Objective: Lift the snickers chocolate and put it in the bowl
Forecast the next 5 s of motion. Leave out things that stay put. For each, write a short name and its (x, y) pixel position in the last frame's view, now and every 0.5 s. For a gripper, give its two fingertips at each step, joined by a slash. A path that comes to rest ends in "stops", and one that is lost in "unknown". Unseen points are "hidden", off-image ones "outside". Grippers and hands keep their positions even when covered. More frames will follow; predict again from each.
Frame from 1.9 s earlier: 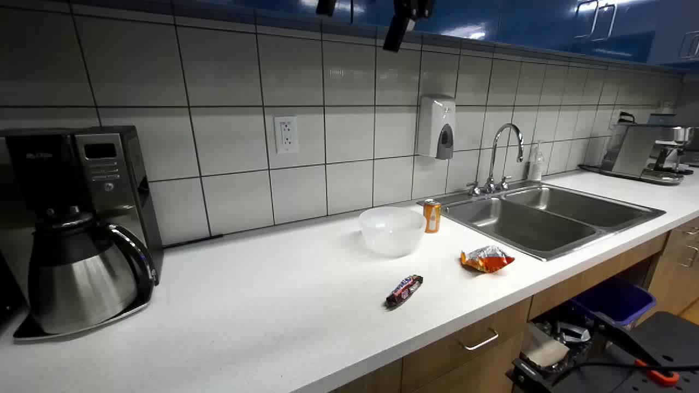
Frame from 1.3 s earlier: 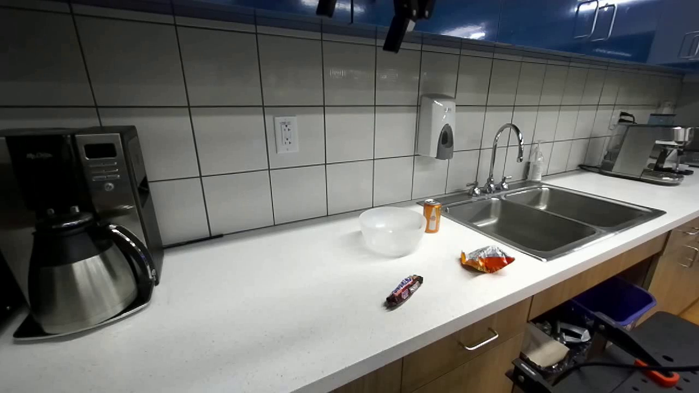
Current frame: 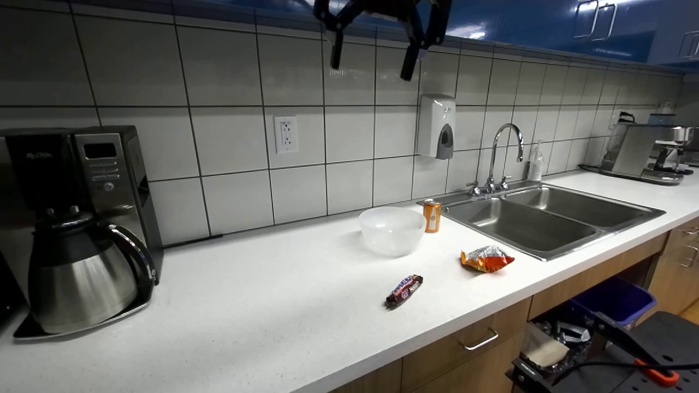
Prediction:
gripper: (401, 77)/(337, 67) (410, 103)/(349, 95) (422, 132)/(365, 123) (435, 147)/(381, 136) (437, 155)/(383, 143) (433, 165)/(381, 152) (423, 171)/(371, 157) (410, 178)/(365, 163) (420, 194)/(381, 181) (421, 209)/(384, 200) (418, 219)/(382, 213)

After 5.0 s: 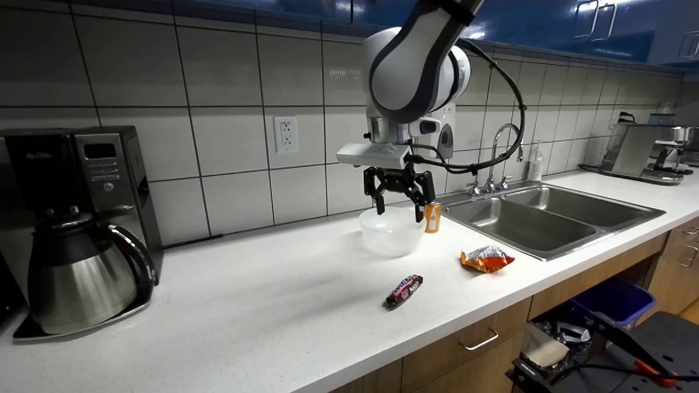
Snickers chocolate bar: (404, 290) (404, 290) (404, 290) (404, 290) (404, 290) (404, 290) (402, 290) (400, 287) (394, 281) (384, 258) (390, 228)
gripper: (418, 219)/(382, 213) (415, 238)/(378, 233) (419, 256)/(383, 250) (426, 269)/(390, 263) (424, 279)/(389, 272) (420, 285)/(387, 278) (415, 286)/(390, 280) (409, 285)/(399, 282) (404, 280)/(396, 278) (394, 255)/(386, 253) (399, 224)/(391, 223)

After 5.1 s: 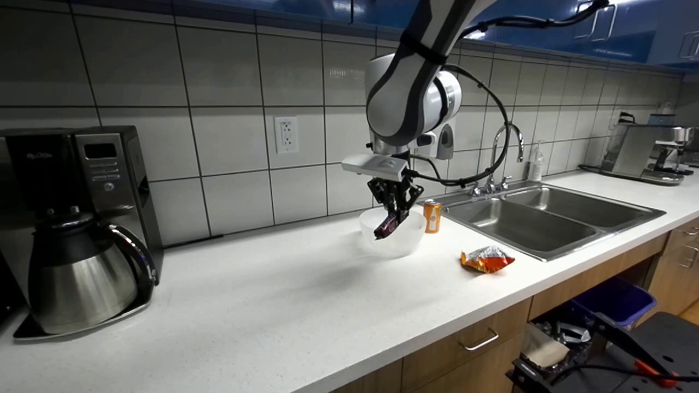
Snickers chocolate bar: (391, 224) (406, 204) (410, 191) (410, 189) (406, 191) (401, 198) (399, 217) (392, 236) stops
gripper: (400, 221)/(392, 219) (415, 201)/(408, 199) (420, 188)/(413, 185) (417, 189)/(411, 186) (415, 190)/(409, 188) (408, 197)/(402, 195) (405, 204)/(397, 202) (411, 203)/(390, 196) (406, 202)/(380, 194) (402, 203)/(372, 197) (403, 197)/(368, 194)

